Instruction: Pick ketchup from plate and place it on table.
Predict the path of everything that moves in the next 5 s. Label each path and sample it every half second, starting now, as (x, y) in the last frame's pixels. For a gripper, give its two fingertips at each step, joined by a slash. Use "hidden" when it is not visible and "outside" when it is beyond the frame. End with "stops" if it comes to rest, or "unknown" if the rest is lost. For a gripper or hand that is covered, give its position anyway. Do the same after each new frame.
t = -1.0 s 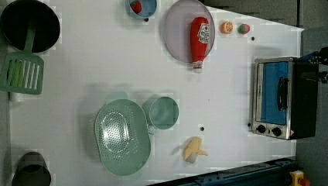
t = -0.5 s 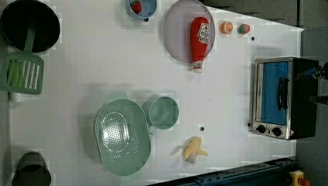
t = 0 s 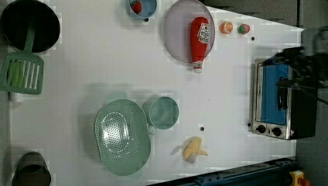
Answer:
red ketchup bottle: (199, 42) (199, 42) (199, 40) (198, 38) (197, 34) (201, 33) (215, 36) (263, 46) (274, 69) (242, 86) (225, 95)
black robot gripper: (261, 64)/(277, 84) (227, 62)/(244, 73) (213, 56)/(230, 64) (198, 50)/(215, 55) (187, 44)/(203, 47) (191, 42)/(204, 45) (205, 45)/(218, 48) (248, 53)/(261, 55) (258, 72)/(272, 74) (229, 89)/(242, 92) (221, 91)/(235, 99)

